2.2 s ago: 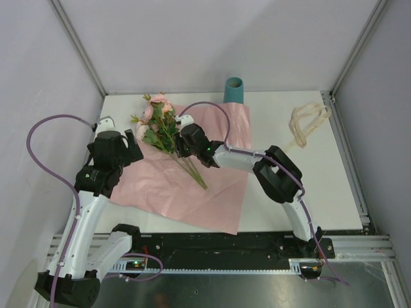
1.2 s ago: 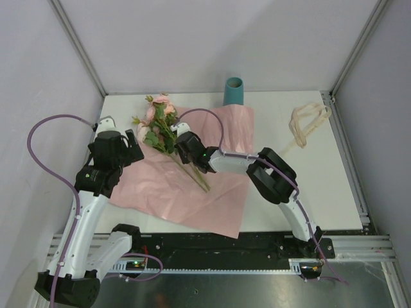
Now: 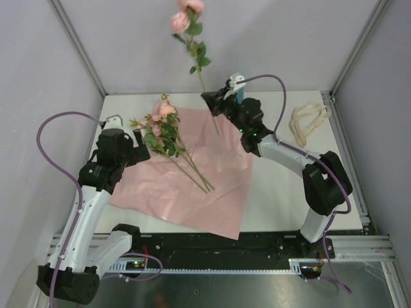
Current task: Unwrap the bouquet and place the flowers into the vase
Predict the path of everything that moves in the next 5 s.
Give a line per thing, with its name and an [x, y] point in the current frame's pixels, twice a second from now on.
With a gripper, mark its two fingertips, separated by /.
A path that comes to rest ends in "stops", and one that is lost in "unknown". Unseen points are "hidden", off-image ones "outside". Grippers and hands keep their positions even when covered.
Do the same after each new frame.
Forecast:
pink rose stem with bud: [195, 53] [245, 16] [242, 12] [238, 14] [234, 35] [235, 53] stops
robot's left gripper: [122, 156]/[146, 149] [136, 160]/[158, 155] [135, 159]/[158, 155] stops
robot's right gripper: [202, 94]/[202, 94] [239, 55]/[239, 55] [237, 45]/[237, 45] [234, 45]/[234, 45] [233, 62]/[233, 62] [236, 71]/[240, 68] [242, 76]/[246, 73] [216, 106]/[221, 105] [197, 143]/[201, 143] [184, 144]/[188, 144] [183, 145]/[187, 145]

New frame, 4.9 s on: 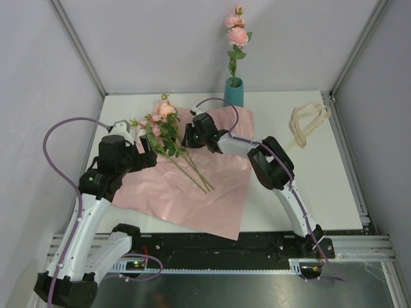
peach rose stem: [181, 136] [181, 136] [181, 136] [179, 126] [187, 92] [212, 46] [240, 11] [238, 16] [238, 39] [245, 45] [246, 46]
robot's right gripper: [183, 145]/[187, 145] [182, 144]/[184, 144] [181, 145]/[183, 145] [183, 142]/[183, 142] [184, 108]/[184, 108] [219, 66]/[219, 66] [241, 29]/[241, 29] [238, 35]/[238, 35] [237, 59]/[237, 59] [240, 66]/[246, 64] [231, 81]/[235, 81]

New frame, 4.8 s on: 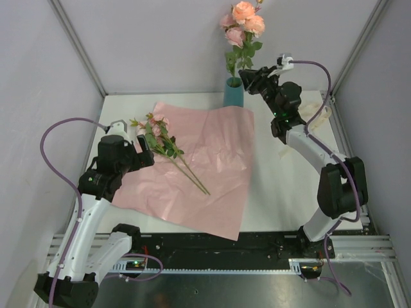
pale pink rose stem: [162, 151] [162, 151] [162, 151] [162, 151] [162, 150] [163, 144] [175, 113] [207, 52] [230, 11] [231, 24] [225, 49]
robot's right gripper: [240, 71]/[244, 70] [198, 125]/[202, 125] [180, 156]/[185, 154] [171, 162]/[177, 159] [172, 165]/[177, 162] [176, 164]/[176, 164] [181, 128]/[181, 128] [215, 71]/[215, 71] [234, 38]/[234, 38] [239, 42]/[239, 42] [235, 75]/[236, 74]

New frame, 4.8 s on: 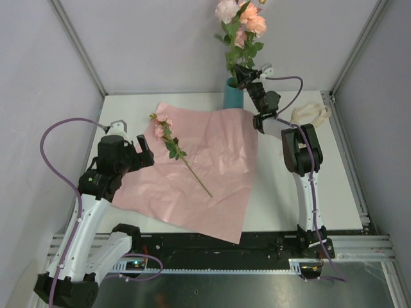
pale pink rose stem: [230, 40] [219, 62] stops
deeper pink rose stem: [177, 150] [177, 150] [177, 150] [177, 150] [177, 150] [177, 150] [177, 150] [177, 151] [184, 110] [206, 65] [226, 41]
robot's right gripper: [235, 64]/[235, 64] [237, 71]/[243, 68] [212, 95]/[218, 92] [198, 135]/[203, 134] [181, 153]/[188, 151] [181, 159]/[187, 157] [181, 159]/[185, 158] [183, 158]/[183, 158] [192, 121]/[192, 121] [208, 92]/[208, 92] [229, 48]/[229, 48]

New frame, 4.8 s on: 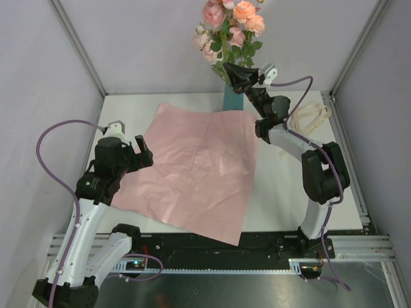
deeper pink rose stem: [223, 42] [231, 40] [239, 37] [243, 57] stops
robot's left gripper: [127, 159]/[151, 153] [127, 159]/[150, 153] [127, 159]/[150, 153] [127, 159]/[150, 153] [127, 159]/[150, 153] [128, 160]/[151, 154] [130, 160]/[152, 154] [130, 160]/[153, 154] [136, 154]/[158, 150] stops
robot's right gripper: [225, 62]/[225, 62] [238, 34]/[238, 34] [238, 50]/[238, 50] [237, 78]/[241, 77] [241, 80]/[250, 79] [232, 122]/[236, 123] [241, 150]/[243, 152] [249, 154]/[252, 156] [239, 144]/[255, 148] [255, 152]/[274, 153] [260, 155]/[279, 157]

